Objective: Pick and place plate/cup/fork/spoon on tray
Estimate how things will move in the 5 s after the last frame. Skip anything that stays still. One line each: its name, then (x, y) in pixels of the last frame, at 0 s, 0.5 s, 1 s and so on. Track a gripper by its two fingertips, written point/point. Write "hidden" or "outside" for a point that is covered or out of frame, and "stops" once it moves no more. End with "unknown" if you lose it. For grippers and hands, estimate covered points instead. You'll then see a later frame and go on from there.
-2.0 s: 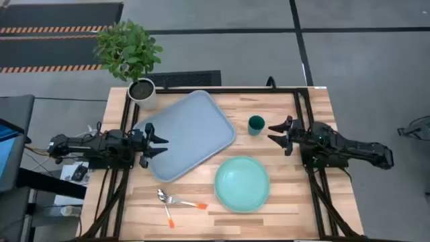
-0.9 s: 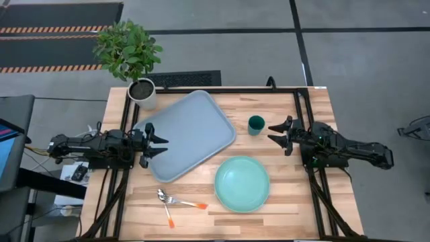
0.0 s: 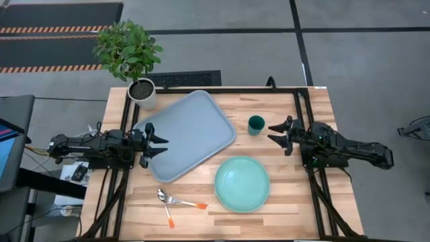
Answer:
robot's left gripper: (169, 143)/(168, 149) (169, 144)/(168, 148) (165, 126)/(164, 125) (156, 115)/(152, 115) (173, 111)/(172, 111) (180, 113)/(177, 115) (186, 118)/(187, 122) (179, 115)/(182, 118) (174, 118)/(178, 121) (176, 115)/(180, 117) (218, 118)/(221, 121)
robot's right gripper: (268, 136)/(269, 127) (268, 136)/(269, 127) (268, 136)/(269, 126) (267, 136)/(269, 126) (268, 133)/(268, 129) (275, 116)/(273, 116) (278, 114)/(276, 113) (271, 112)/(278, 111) (260, 123)/(266, 120) (259, 119)/(265, 116) (266, 116)/(271, 114)

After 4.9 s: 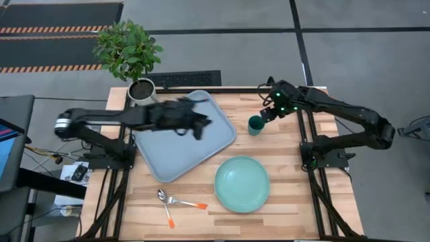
teal cup: (256, 125) (256, 125) (256, 125) (256, 125) (256, 125) (255, 126) (253, 126) (253, 127) (261, 132) (264, 137) (262, 138)
robot's left gripper: (210, 118)/(213, 121) (237, 115)/(241, 117) (247, 115)/(251, 118) (248, 113)/(253, 116) (246, 118)/(251, 121) (247, 119)/(250, 120) (248, 119)/(252, 122) (246, 125)/(252, 128) (250, 125)/(251, 125) (250, 129)/(253, 132) (237, 137)/(242, 142)
robot's right gripper: (263, 116)/(269, 114) (274, 119)/(280, 117) (279, 124)/(285, 123) (289, 125)/(294, 124) (289, 126)/(294, 125) (289, 127)/(294, 125) (289, 127)/(294, 125) (289, 126)/(294, 125) (289, 126)/(294, 125) (286, 129)/(291, 128) (282, 141)/(287, 138)

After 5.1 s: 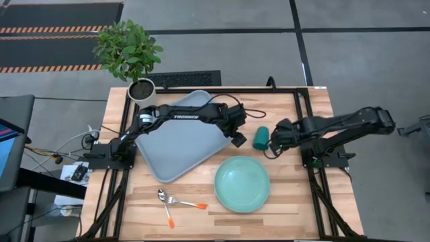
teal cup: (261, 138) (259, 137) (255, 134) (252, 132) (248, 130) (245, 129) (246, 130) (249, 132) (250, 135) (247, 134) (245, 133)
robot's left gripper: (236, 138)/(241, 143) (235, 131)/(240, 138) (235, 132)/(239, 138) (229, 124)/(233, 132) (234, 119)/(237, 127) stops
robot's right gripper: (281, 143)/(285, 140) (277, 139)/(282, 137) (270, 136)/(274, 135) (261, 134)/(265, 133) (257, 125)/(261, 124) (248, 120)/(252, 119) (259, 118)/(263, 118) (258, 122)/(262, 121) (256, 142)/(259, 140) (257, 134)/(260, 133) (257, 133)/(261, 131)

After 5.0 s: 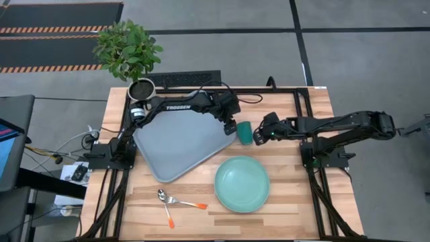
teal cup: (245, 133) (245, 133) (253, 129) (261, 124) (269, 127) (273, 138) (270, 151) (265, 158) (264, 153) (251, 149) (251, 148)
robot's left gripper: (233, 117)/(236, 125) (238, 118)/(240, 125) (240, 126)/(240, 133) (238, 128)/(239, 134) (238, 132)/(239, 137) (239, 133)/(240, 138) (238, 133)/(239, 138) (236, 136)/(237, 141) (237, 137)/(238, 142) (236, 136)/(237, 142) (237, 148)/(237, 154)
robot's right gripper: (257, 133)/(261, 131) (256, 137)/(260, 135) (256, 138)/(259, 136) (258, 140)/(262, 139) (267, 122)/(271, 122) (283, 125)/(287, 125) (255, 133)/(259, 132) (282, 151)/(286, 151) (277, 158)/(280, 158) (261, 142)/(264, 141) (264, 141)/(268, 140)

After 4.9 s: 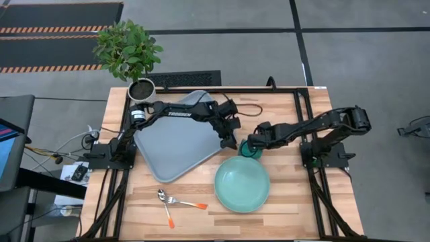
teal cup: (251, 149) (251, 147) (248, 144) (248, 143) (252, 138) (250, 128) (205, 114) (168, 123) hidden hidden hidden
robot's left gripper: (236, 144)/(237, 150) (241, 146)/(242, 152) (243, 142)/(244, 149) (242, 141)/(242, 145) (243, 141)/(243, 141) (241, 132)/(241, 132) (198, 118)/(198, 118) (161, 129)/(161, 129) (144, 136)/(144, 136) (144, 137)/(144, 137) (140, 137)/(140, 137)
robot's right gripper: (262, 141)/(266, 140) (268, 144)/(272, 143) (257, 145)/(261, 145) (262, 143)/(265, 142) (267, 140)/(270, 139) (284, 137)/(288, 137) (283, 138)/(287, 138) (283, 138)/(286, 138) (280, 137)/(284, 136) stops

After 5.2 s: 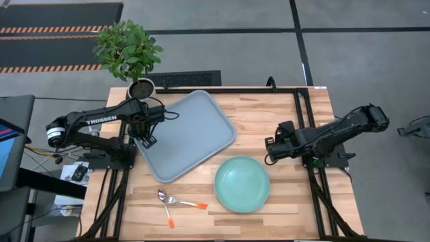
robot's left gripper: (140, 136)/(140, 136) (141, 136)/(141, 136) (143, 135)/(144, 136) (141, 128)/(144, 132) (140, 129)/(143, 133) (143, 128)/(148, 133) (147, 130)/(153, 134) (147, 130)/(153, 134) (147, 131)/(153, 135) (164, 129)/(169, 132) (176, 129)/(180, 132)
robot's right gripper: (279, 136)/(282, 135) (278, 136)/(282, 135) (278, 136)/(282, 135) (278, 136)/(282, 135) (278, 136)/(282, 135) (277, 136)/(281, 135) (272, 138)/(277, 136) (269, 142)/(278, 140) (265, 154)/(273, 152) (265, 163)/(272, 160) (264, 171)/(271, 169)

